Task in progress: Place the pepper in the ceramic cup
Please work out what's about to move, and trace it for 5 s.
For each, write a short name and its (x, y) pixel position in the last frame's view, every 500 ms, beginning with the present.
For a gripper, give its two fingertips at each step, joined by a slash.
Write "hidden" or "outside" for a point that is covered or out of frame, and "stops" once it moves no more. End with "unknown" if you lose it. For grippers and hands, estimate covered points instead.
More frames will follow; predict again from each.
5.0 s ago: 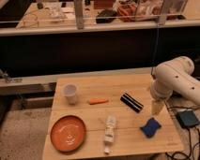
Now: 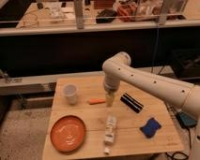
robot's right gripper: (107, 107)/(104, 88) (102, 109)/(98, 90) (99, 109)/(94, 91) (97, 109)/(91, 92) (96, 109)/(90, 93) (95, 108)/(89, 93) (93, 108)/(87, 93) (93, 109)/(87, 94) (94, 110)/(87, 95) (94, 110)/(88, 96) (94, 110)/(89, 100)

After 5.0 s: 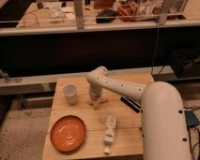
orange pepper: (97, 101) (95, 99) (93, 97) (90, 96) (88, 94) (86, 92) (83, 90) (81, 88) (79, 86) (76, 85) (74, 83)
pale gray cup: (71, 94) (69, 94) (68, 94) (67, 94) (66, 94) (65, 94) (63, 95) (62, 95) (61, 95) (60, 95) (58, 95)
robot's right gripper: (94, 110)/(89, 100) (93, 102)/(92, 100) (90, 95)/(90, 94) (86, 93)/(85, 92) (84, 92)/(83, 90) (81, 89)/(80, 88) (79, 88)/(78, 87) (76, 87)/(75, 86) (73, 86)/(72, 85) (70, 86)/(70, 85) (68, 86)/(67, 85)

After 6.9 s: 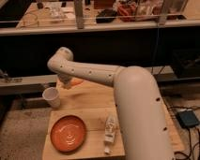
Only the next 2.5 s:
orange pepper: (72, 83) (76, 84) (66, 82) (53, 83) (45, 85) (42, 90)
robot's right gripper: (66, 86)/(65, 85) (69, 86)/(68, 85) (59, 84)/(59, 83) (48, 83)/(47, 82) (41, 85)/(41, 84) (37, 90)/(37, 89)

